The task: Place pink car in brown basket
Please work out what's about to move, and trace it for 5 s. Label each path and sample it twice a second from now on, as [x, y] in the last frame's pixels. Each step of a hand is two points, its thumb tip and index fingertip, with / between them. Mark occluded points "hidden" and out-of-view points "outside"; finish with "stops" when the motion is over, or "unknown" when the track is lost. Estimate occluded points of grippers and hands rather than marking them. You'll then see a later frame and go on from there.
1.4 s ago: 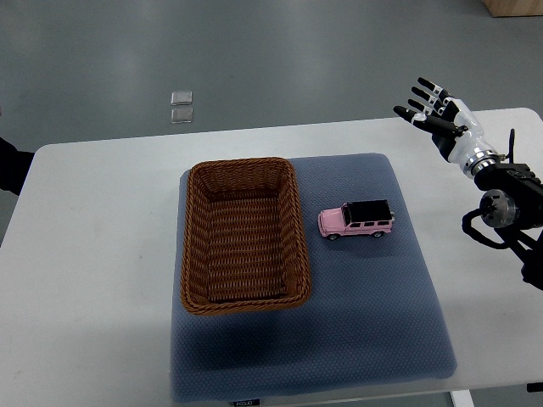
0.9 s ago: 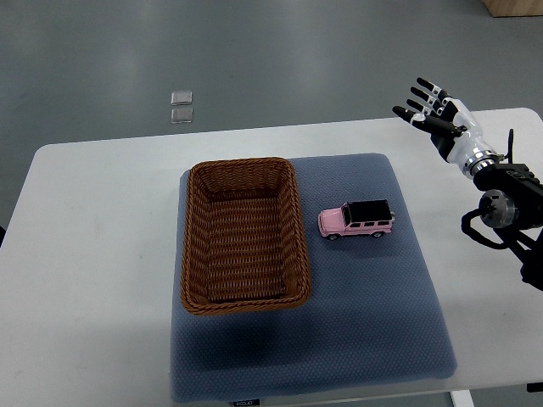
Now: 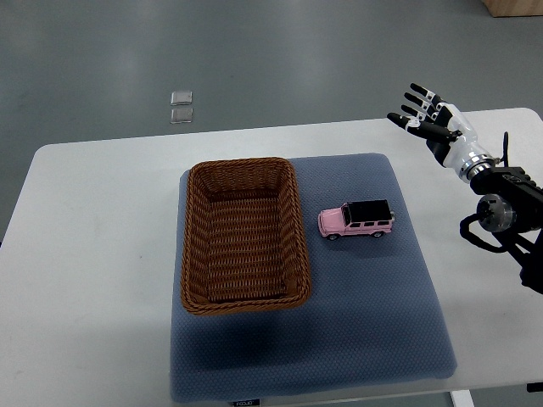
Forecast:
pink toy car: [356, 220] [356, 220] [356, 220] [356, 220] [356, 220] [356, 220] [356, 220] [356, 220] [356, 220] [358, 189] [360, 154]
white and black robot hand: [389, 116]/[402, 107] [387, 115]/[400, 104] [379, 122]/[394, 111] [367, 139]/[374, 107] [370, 190]/[339, 150] [376, 213]/[326, 180] [374, 226]/[329, 189] [375, 230]/[333, 192] [376, 233]/[336, 196] [378, 201]/[346, 167] [381, 165]/[356, 133]

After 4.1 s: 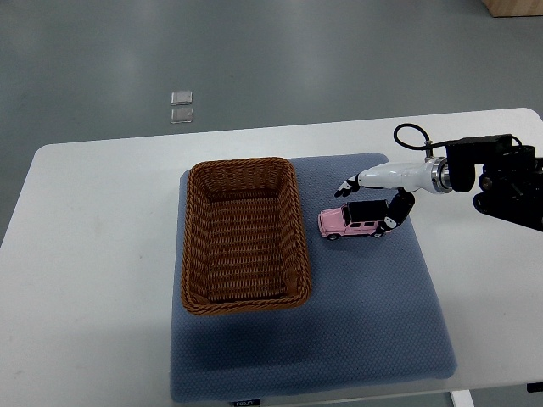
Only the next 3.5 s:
pink toy car: [356, 220] [358, 184] [360, 149] [320, 166] [266, 198] [240, 231] [244, 238] [244, 238]
white and black robot hand: [376, 232]/[337, 196] [379, 196]/[347, 162] [382, 160]/[357, 128] [343, 175]/[317, 144] [291, 205]/[262, 176] [265, 227]/[226, 198] [286, 171]/[264, 130] [351, 118]/[357, 95]

